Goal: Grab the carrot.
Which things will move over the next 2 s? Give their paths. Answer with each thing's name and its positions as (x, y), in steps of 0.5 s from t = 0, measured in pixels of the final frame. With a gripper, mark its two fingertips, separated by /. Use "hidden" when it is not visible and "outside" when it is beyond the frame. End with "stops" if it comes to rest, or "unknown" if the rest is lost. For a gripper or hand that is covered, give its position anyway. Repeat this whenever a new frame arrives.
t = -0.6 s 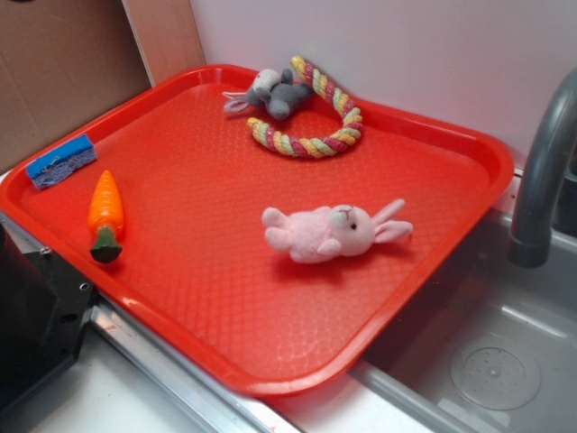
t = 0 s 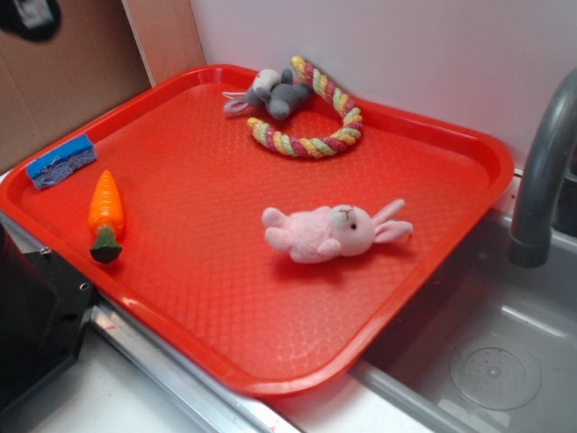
robot's right gripper: outside/(42, 40) (31, 134)/(98, 130) (61, 190)/(127, 183) (91, 226)/(155, 212) (104, 227)/(151, 215)

